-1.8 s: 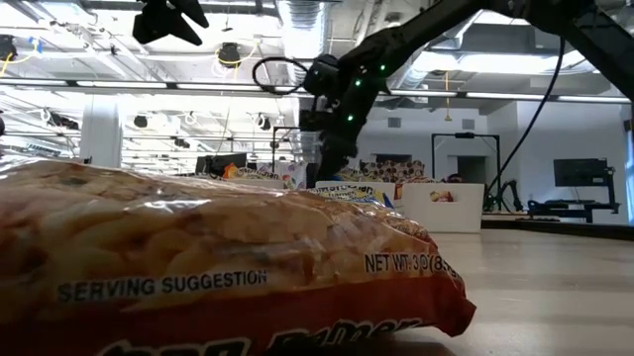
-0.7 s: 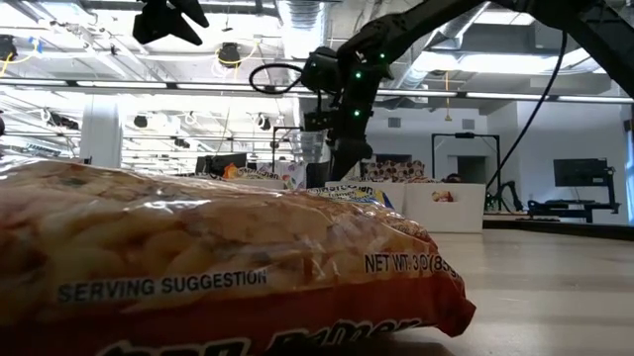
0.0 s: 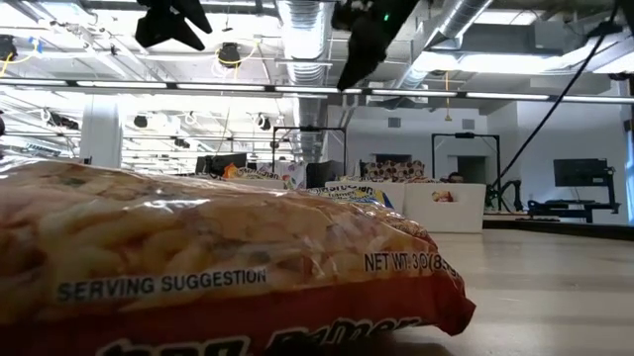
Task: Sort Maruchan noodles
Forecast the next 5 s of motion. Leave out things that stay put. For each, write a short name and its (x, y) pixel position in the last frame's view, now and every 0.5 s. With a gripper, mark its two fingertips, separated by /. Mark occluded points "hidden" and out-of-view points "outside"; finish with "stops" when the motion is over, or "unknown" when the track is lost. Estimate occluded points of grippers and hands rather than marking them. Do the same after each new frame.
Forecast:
red Maruchan ramen packet: hidden hidden hidden hidden hidden hidden hidden hidden hidden (253, 101) (271, 75)
robot's left gripper: (205, 48)/(211, 34) (192, 58)/(196, 43) (165, 103)/(167, 88) (137, 138)/(136, 125) (172, 167)/(175, 152) (188, 174)/(192, 160) (183, 208)/(186, 193) (179, 199)/(179, 198) (205, 150)/(205, 150) (239, 73)/(239, 73) (256, 54)/(256, 54)
robot's right gripper: (338, 89)/(339, 91) (347, 14)/(352, 24) outside outside outside outside outside outside outside outside/(351, 15) outside

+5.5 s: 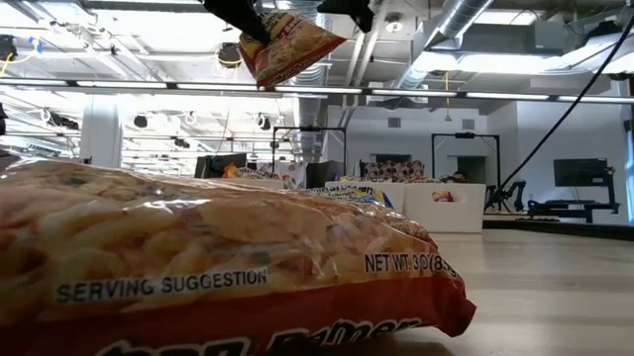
red Maruchan ramen packet: (288, 48) (294, 44) (295, 44) (298, 40) (302, 37) (301, 41) (309, 46) (358, 63) (385, 93) (412, 122) (421, 158)
robot's left gripper: (269, 42)/(269, 42) (275, 35)/(275, 35) (276, 35)/(276, 35) (278, 33)/(278, 33) (285, 28)/(285, 28) (281, 35)/(281, 35) (281, 38)/(284, 36) (286, 25)/(291, 21) (286, 26)/(290, 21) (280, 34)/(286, 31) (274, 43)/(280, 42)
robot's right gripper: outside/(316, 10) (306, 0)/(310, 22) (312, 5)/(316, 27) (305, 0)/(308, 23) outside/(302, 1) (301, 1)/(301, 1) (319, 13)/(319, 13) (361, 34)/(361, 34) (405, 49)/(405, 49) (420, 95)/(420, 95) (420, 133)/(421, 134)

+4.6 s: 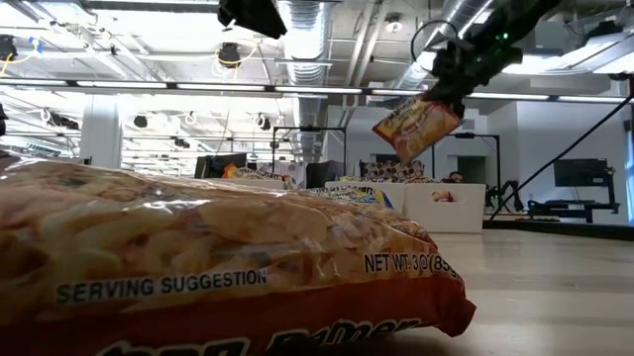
red Maruchan ramen packet: (417, 128) (422, 165) (428, 184) (431, 192) stops
robot's left gripper: (279, 36)/(285, 33) (274, 44)/(280, 43) (275, 45)/(280, 43) (275, 45)/(280, 43) (276, 44)/(282, 41) (273, 49)/(279, 46) (278, 28)/(282, 18) (260, 5)/outside outside outside outside
robot's right gripper: (420, 102)/(420, 102) (421, 141)/(421, 142) (423, 168)/(423, 168) (428, 180)/(430, 182) (434, 173)/(440, 174) (441, 158)/(447, 160) (428, 106)/(433, 116) (448, 77)/(450, 98) (501, 33)/(500, 64) (619, 31)/outside outside

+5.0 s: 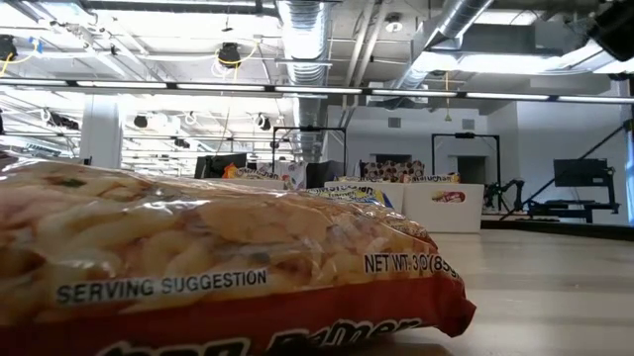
orange Maruchan chicken ramen packet: hidden hidden hidden hidden hidden hidden (621, 205) (592, 188) (543, 119) (472, 49) (413, 14)
robot's left gripper: outside outside outside outside outside outside outside outside (282, 29)/outside (325, 17)/outside (340, 9)/outside
robot's right gripper: outside outside outside outside outside outside outside outside (558, 79)/(558, 79) (478, 9)/(478, 9) outside

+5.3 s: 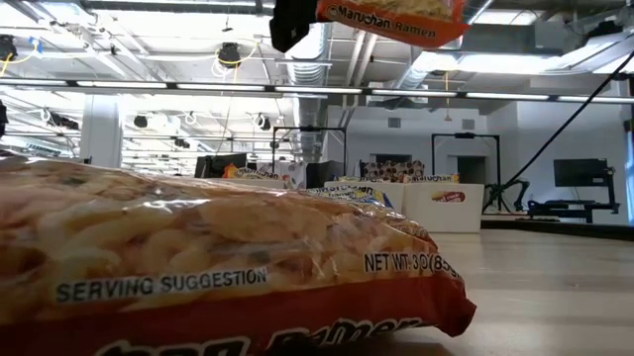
orange Maruchan chicken ramen packet: (394, 8) (384, 16) (374, 25) (354, 47) (317, 91) (279, 134) (269, 147) (259, 159) (252, 170) (252, 179) (250, 187)
robot's left gripper: (343, 15)/outside (347, 10)/outside outside (335, 18)/(335, 16) (286, 62)/(286, 61) (266, 119)/(266, 119) (243, 130)/(243, 129) (234, 146)/(234, 145) (244, 167)/(244, 167) (239, 182)/(241, 180) (230, 189)/(236, 179)
robot's right gripper: outside outside outside outside/(390, 8) outside (420, 13)/(425, 22) (410, 24)/(416, 32) (398, 33)/(406, 41) (394, 27)/(402, 35) stops

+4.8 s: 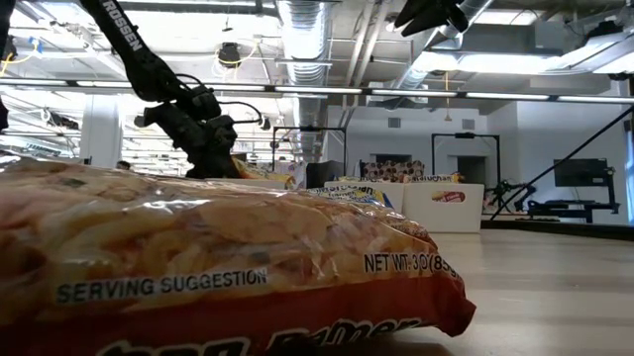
blue Maruchan soy sauce ramen packet: (351, 212) (351, 212) (351, 212) (351, 212) (351, 212) (351, 212) (351, 212) (351, 212) (356, 213) (364, 204) (363, 176)
robot's left gripper: (238, 184)/(242, 177) (225, 191)/(234, 179) (224, 176)/(232, 165) (242, 124)/(249, 112) (256, 59)/(260, 41) (250, 35)/(255, 16) (254, 26)/(259, 5) (255, 24)/(260, 3) (251, 29)/(257, 10) stops
robot's right gripper: (394, 27)/(402, 36) (394, 27)/(402, 36) (394, 26)/(402, 36) (376, 20)/(382, 31) (358, 50)/(361, 66) (354, 101)/(353, 119) (351, 153)/(347, 170) (354, 198)/(351, 211) (358, 206)/(356, 213) (371, 204)/(371, 204) (373, 142)/(373, 142)

